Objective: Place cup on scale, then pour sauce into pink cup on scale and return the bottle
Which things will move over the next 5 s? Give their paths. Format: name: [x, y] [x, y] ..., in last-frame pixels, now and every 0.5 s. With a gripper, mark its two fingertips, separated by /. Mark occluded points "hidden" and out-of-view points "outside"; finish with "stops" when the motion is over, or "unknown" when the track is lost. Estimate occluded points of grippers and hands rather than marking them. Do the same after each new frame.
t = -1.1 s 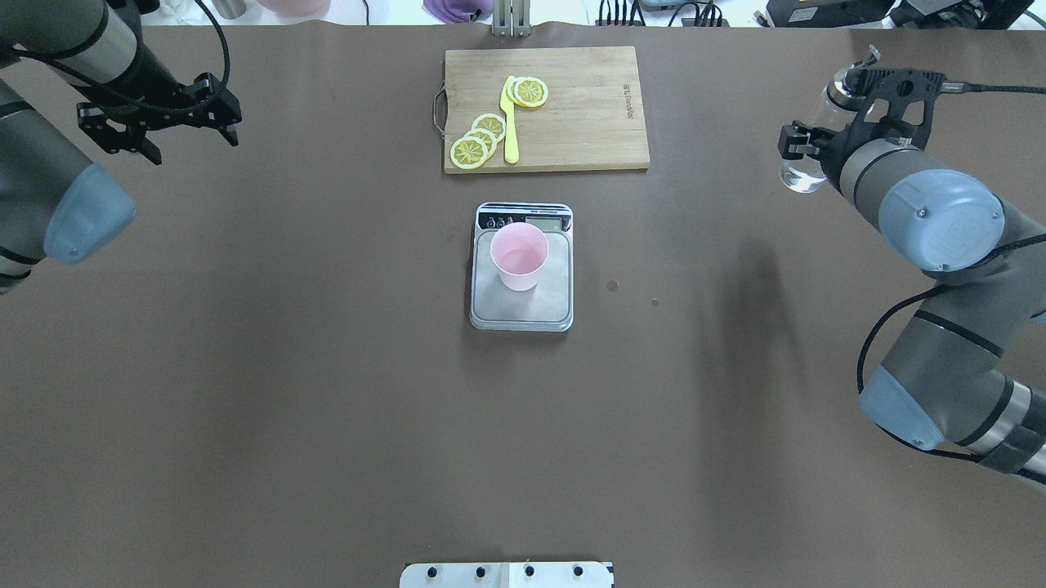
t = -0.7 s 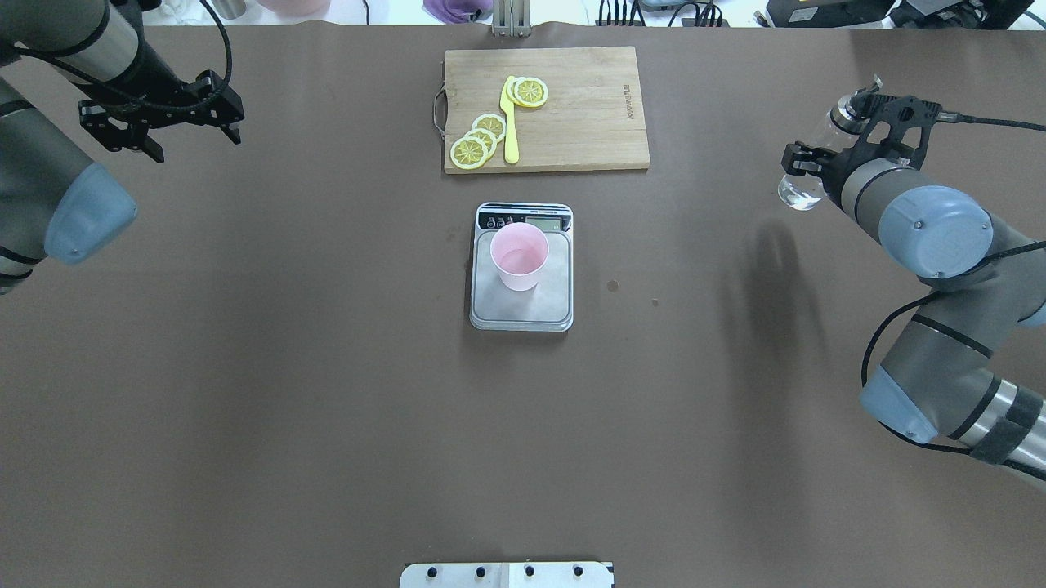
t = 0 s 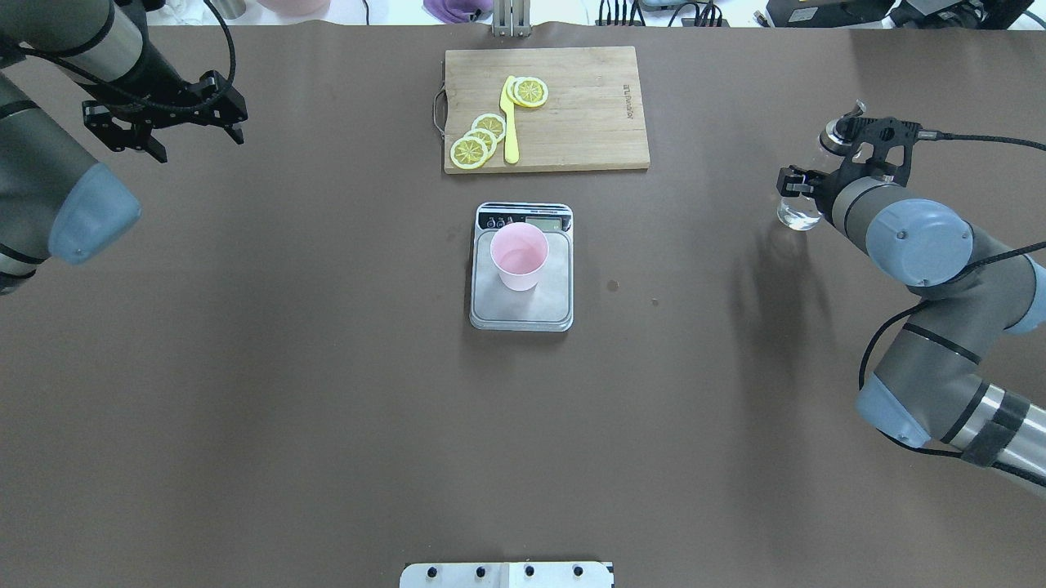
clear glass sauce bottle with metal spout: [819, 176] [814, 185] [810, 193] stops
robot's left gripper: [166, 155]/[237, 139] [167, 156]/[237, 140] [166, 157]/[237, 141] [167, 158]/[237, 142] [167, 158]/[237, 142] [166, 158]/[237, 142] [167, 157]/[238, 141] [167, 150]/[237, 136] [35, 93]/[115, 96] outside outside
robot's right gripper: [791, 172]/[834, 176] [786, 181]/[828, 182] [782, 182]/[836, 184] [777, 181]/[839, 183] [795, 196]/[857, 198] [811, 229]/[874, 230] [865, 227]/[931, 234] [978, 195]/outside outside outside outside

